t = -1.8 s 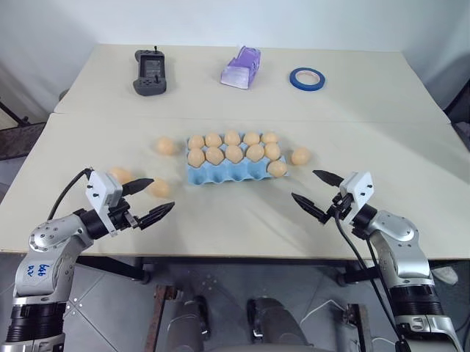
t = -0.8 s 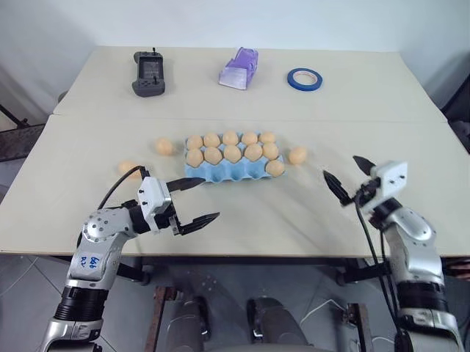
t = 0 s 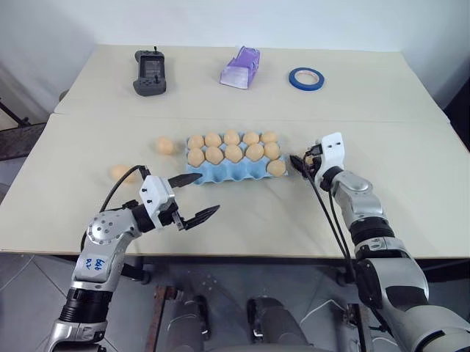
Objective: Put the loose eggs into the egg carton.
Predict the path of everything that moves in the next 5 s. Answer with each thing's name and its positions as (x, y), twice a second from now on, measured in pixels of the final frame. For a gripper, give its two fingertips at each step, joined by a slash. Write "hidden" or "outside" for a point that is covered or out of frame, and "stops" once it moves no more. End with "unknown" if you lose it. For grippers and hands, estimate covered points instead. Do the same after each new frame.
brown egg: (307, 159) (295, 139) (273, 150) (252, 162) (238, 170) (246, 159) (260, 169) (261, 170) (264, 171) (262, 170) (267, 170)
brown egg: hidden hidden hidden hidden (159, 188) (159, 188) (159, 188) (159, 188) (162, 188) (161, 188) (210, 163)
brown egg: (123, 174) (121, 175) (122, 174) (123, 173) (123, 174) (126, 172) (125, 175) (126, 174) (128, 172) (127, 173) (132, 170)
left gripper: (203, 175)/(220, 205) (194, 172)/(213, 202) (188, 174)/(208, 203) (182, 176)/(202, 203) (180, 177)/(201, 205) (181, 177)/(203, 204) (184, 173)/(205, 201) (133, 195)/(161, 213) (134, 183)/(162, 199) (153, 178)/(175, 189) (205, 152)/(225, 168)
right gripper: (311, 148)/(289, 155) (289, 128)/(275, 135) (271, 139)/(256, 152) (252, 150)/(236, 169) (240, 158)/(228, 176) (248, 148)/(238, 159) (261, 154)/(247, 174) (268, 176)/(258, 206) (271, 186)/(264, 220) (274, 185)/(264, 218) (283, 185)/(272, 215)

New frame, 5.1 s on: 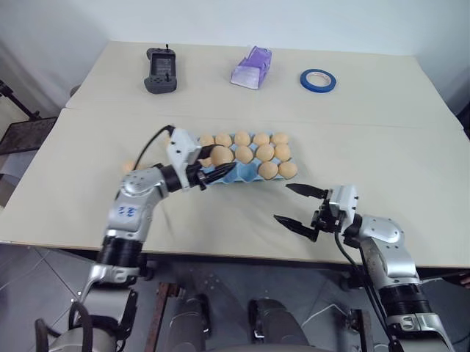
brown egg: (222, 156) (253, 158) (245, 169) stops
brown egg: (133, 169) (133, 169) (131, 170) (133, 169) (133, 169) (134, 169) (148, 166) (211, 159) (224, 167) stops
left gripper: (217, 145)/(236, 163) (250, 147)/(268, 164) (225, 158)/(240, 183) (139, 180)/(167, 196) (107, 180)/(140, 188) (122, 166)/(150, 171) (139, 161)/(162, 165) (205, 153)/(222, 166) (225, 152)/(240, 175) (170, 161)/(191, 183) (117, 175)/(147, 190)
right gripper: (286, 185)/(274, 215) (301, 188)/(285, 216) (301, 186)/(284, 215) (274, 172)/(261, 203) (269, 172)/(258, 203) (269, 172)/(256, 202) (269, 171)/(256, 202) (292, 174)/(276, 203) (301, 180)/(282, 208) (291, 174)/(274, 202) (285, 163)/(269, 191)

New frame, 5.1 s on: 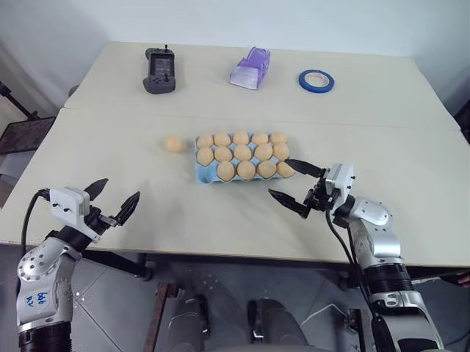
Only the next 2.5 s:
brown egg: (174, 144) (173, 144) (170, 143) (176, 145) (193, 154) (204, 162)
left gripper: (108, 178)/(140, 191) (145, 123)/(173, 131) (156, 133)/(179, 140) (168, 139)/(188, 148) (188, 147)/(206, 160) (201, 152)/(217, 171)

